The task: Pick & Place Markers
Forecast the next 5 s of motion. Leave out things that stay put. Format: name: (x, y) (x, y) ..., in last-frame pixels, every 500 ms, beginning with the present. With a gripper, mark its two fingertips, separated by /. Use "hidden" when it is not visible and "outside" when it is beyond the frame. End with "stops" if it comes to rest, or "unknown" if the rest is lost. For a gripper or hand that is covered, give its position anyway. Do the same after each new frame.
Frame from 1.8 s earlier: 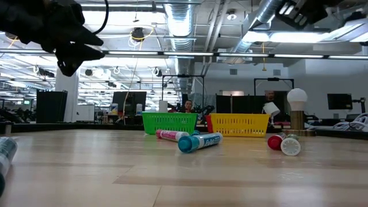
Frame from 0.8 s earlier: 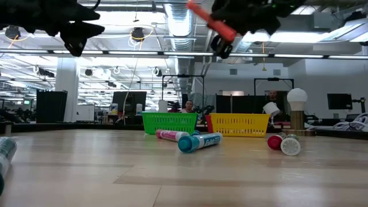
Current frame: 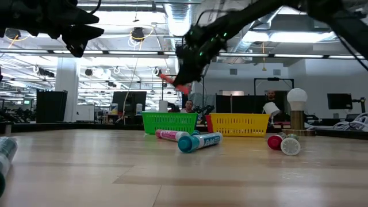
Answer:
orange highlighter: (174, 84) (174, 105) (175, 108) (175, 111) hidden hidden hidden hidden hidden hidden hidden
robot's right gripper: (174, 84)/(174, 85) (173, 105)/(174, 105) (177, 110)/(178, 111) (177, 113)/(178, 114) (176, 113)/(178, 114) (176, 101)/(178, 103) (178, 55)/(179, 59) (204, 37)/(202, 43) (260, 38)/(254, 48) (347, 40)/(331, 56) outside

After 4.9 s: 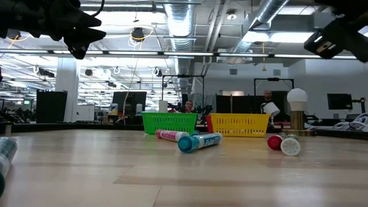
robot's left gripper: (106, 35)/(101, 24) (107, 35)/(101, 24) (107, 34)/(101, 23) (107, 32)/(102, 21) (108, 32)/(103, 22) (109, 33)/(104, 22) (110, 32)/(104, 21) (110, 31)/(104, 20) stops

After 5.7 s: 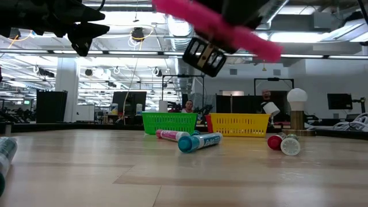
pink highlighter: (217, 28) (205, 37) (192, 46) (181, 58) (174, 83) (173, 98) (175, 105) (178, 112) hidden hidden hidden
robot's left gripper: (110, 29)/(105, 18) (110, 28)/(105, 17) (112, 32)/(106, 22) (112, 31)/(106, 20) (115, 33)/(110, 22) (116, 34)/(112, 24) (116, 34)/(112, 24) (116, 32)/(113, 22) (117, 31)/(113, 21) (116, 31)/(112, 21) (111, 24)/(104, 11)
robot's right gripper: (229, 29)/(224, 36) (191, 90)/(190, 91) (180, 59)/(179, 59) (182, 61)/(182, 61) (169, 84)/(170, 84) (172, 104)/(172, 105) (173, 106)/(174, 106) (174, 110)/(174, 111) (178, 84)/(178, 87) outside/(203, 9) outside

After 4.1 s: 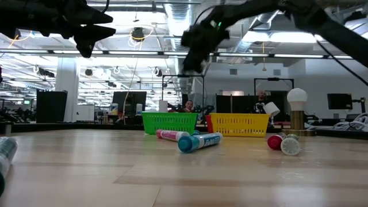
teal-capped Expo marker: (200, 142) (200, 142) (200, 142) (200, 142) (200, 142) (200, 142) (200, 142) (200, 142) (200, 142) (204, 142) (215, 143)
robot's left gripper: (117, 31)/(113, 21) (116, 31)/(112, 20) (111, 24)/(104, 11) (112, 17)/(105, 2) stops
robot's right gripper: (183, 67)/(182, 72) outside outside (225, 51)/(218, 65) (191, 79)/(195, 87) (184, 80)/(194, 89) (186, 88)/(203, 99) (185, 89)/(203, 99) (186, 100)/(203, 110) (184, 111)/(202, 119) (182, 140)/(201, 148)

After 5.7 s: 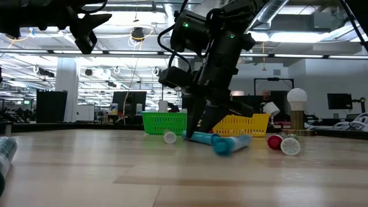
blue highlighter: (202, 137) (203, 128) (193, 78) (199, 16) (195, 2) hidden hidden hidden hidden hidden hidden
teal-capped Expo marker: (231, 145) (258, 147) (240, 146) (251, 147) (247, 146) (249, 146) (254, 147) (247, 147) (246, 147) (249, 147) (245, 146)
pink-capped Expo marker: (170, 137) (177, 137) (166, 137) (173, 137) (174, 137) (171, 137) (173, 137) (172, 137) (169, 137) (171, 137) (174, 137)
red-capped Expo marker: (277, 141) (287, 142) stops
lime-capped Expo marker: (291, 145) (308, 146) (328, 147) (354, 147) (347, 148) (336, 147) (345, 148) (340, 148) (334, 147) (343, 148) (345, 148)
robot's left gripper: (112, 16)/(105, 0) (112, 16)/(105, 0) (112, 16)/(105, 1) (112, 16)/(105, 1) (112, 15)/(105, 0) (116, 2)/outside outside outside outside outside outside
robot's right gripper: (197, 147)/(201, 149) (194, 134)/(198, 135) (184, 87)/(187, 90) (178, 8)/(178, 13) outside outside outside stops

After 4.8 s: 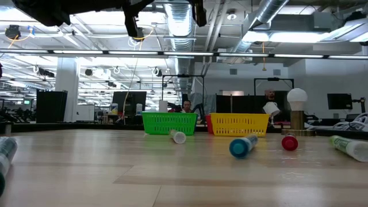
blue highlighter: hidden (170, 2) (168, 9) (166, 18) (164, 39) (173, 70) (176, 99) (174, 107) hidden hidden hidden
teal-capped Expo marker: (243, 146) (248, 147) (247, 146) (245, 146) (251, 147) (246, 146) (250, 147) (248, 147) (249, 147) (250, 147) (244, 146)
pink-capped Expo marker: (178, 137) (169, 137) (170, 137) (174, 137) (169, 137) (172, 137) (170, 137) stops
lime-capped Expo marker: (351, 148) (335, 147) (335, 147) (340, 148) (338, 147) (344, 148) (338, 148) (345, 148) stops
robot's left gripper: outside outside outside (166, 9)/(166, 3) (170, 28)/(171, 25) (180, 56)/(182, 54) (186, 93)/(187, 93) (185, 102)/(185, 102) (182, 105)/(183, 106) (183, 95)/(185, 96) (182, 36)/(186, 31)
robot's right gripper: outside outside (172, 9)/(176, 28) (193, 25)/(195, 39) (218, 22)/(220, 32) (237, 22)/(238, 35) (242, 23)/(243, 36) stops

